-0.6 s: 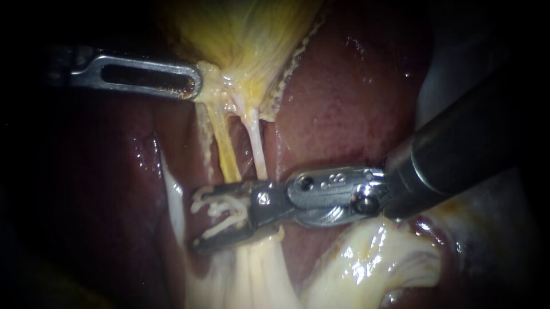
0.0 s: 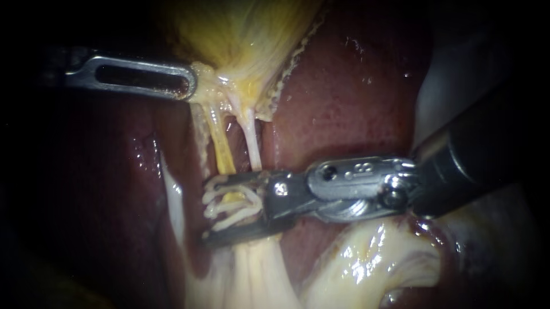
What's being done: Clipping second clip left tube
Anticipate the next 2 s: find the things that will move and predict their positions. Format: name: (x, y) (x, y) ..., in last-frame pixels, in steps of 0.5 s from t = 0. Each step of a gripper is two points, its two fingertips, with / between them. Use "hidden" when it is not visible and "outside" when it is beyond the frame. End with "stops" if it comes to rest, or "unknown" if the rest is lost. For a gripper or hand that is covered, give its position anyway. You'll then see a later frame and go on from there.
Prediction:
white surgical clip: (234, 206) (255, 196) (257, 187) (240, 185) (230, 197)
right gripper: (206, 182)/(205, 239) (235, 175)/(228, 229) (242, 166)/(235, 214) (214, 172)/(206, 209) (199, 184)/(199, 222)

